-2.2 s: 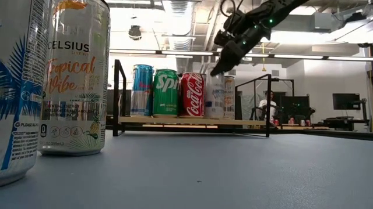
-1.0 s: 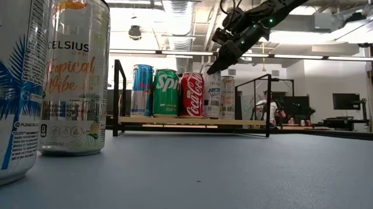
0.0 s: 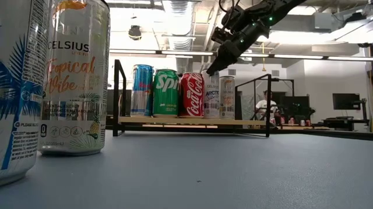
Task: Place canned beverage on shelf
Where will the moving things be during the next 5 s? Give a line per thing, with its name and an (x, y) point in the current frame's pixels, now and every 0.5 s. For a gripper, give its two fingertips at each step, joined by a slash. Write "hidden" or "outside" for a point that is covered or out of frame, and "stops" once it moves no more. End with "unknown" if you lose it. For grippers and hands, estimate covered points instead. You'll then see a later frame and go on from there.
black robot gripper: (207, 73)/(210, 75) (217, 76)/(220, 78) (223, 82)/(226, 83) (215, 91)/(218, 92) (217, 70)/(220, 72) (219, 48)/(221, 51) (216, 14)/(219, 17) outside outside outside outside

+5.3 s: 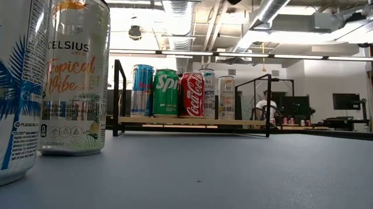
white and blue Celsius Arctic Vibe can: (17, 84) (17, 84) (13, 84) (18, 83) (19, 83) (20, 83) (19, 83) (19, 82) (29, 81) (86, 67) (186, 37)

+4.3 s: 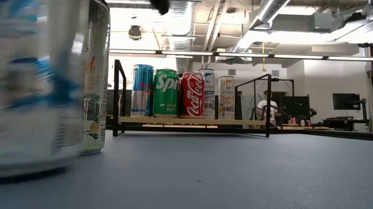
white and blue Celsius Arctic Vibe can: (38, 81) (139, 51) (240, 21) (239, 60) (227, 80) (224, 83) (221, 86) (219, 88) stops
black robot gripper: outside outside outside (241, 33)/(243, 38) (228, 56)/(231, 60) (225, 59)/(228, 63) (222, 62)/(225, 66) (220, 65)/(223, 69) (218, 67)/(221, 71) stops

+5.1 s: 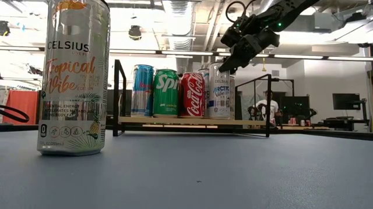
black robot gripper: (219, 70)/(223, 73) (225, 80)/(222, 77) (231, 84)/(232, 82) (229, 87)/(231, 85) (227, 86)/(228, 84) (224, 85)/(226, 83) (226, 78)/(228, 77) (226, 50)/(229, 51) (196, 19)/(199, 21) outside outside

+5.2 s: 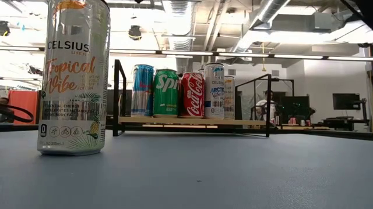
white and orange Celsius Tropical Vibe can: (75, 74) (75, 74) (75, 74) (80, 74) (105, 64) (185, 29) (226, 25) (234, 46) (233, 71) (237, 89) (236, 92)
black robot gripper: outside outside (47, 0)/(79, 13) (65, 15)/(89, 24) (94, 6)/(111, 15) outside (237, 11)/(234, 10) (236, 28)/(234, 26) (236, 56)/(233, 52) (240, 73)/(238, 70) (239, 77)/(237, 73)

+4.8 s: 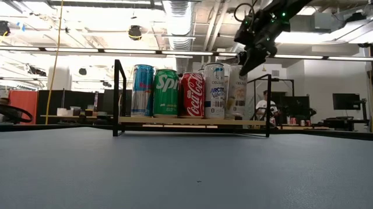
black robot gripper: (240, 75)/(238, 71) (237, 79)/(235, 75) (237, 76)/(234, 72) (238, 61)/(238, 58) (240, 55)/(241, 54) (242, 59)/(243, 57) (244, 62)/(245, 60) (246, 43)/(248, 43) (245, 29)/(248, 30) (245, 21)/(248, 22) (244, 21)/(247, 22)

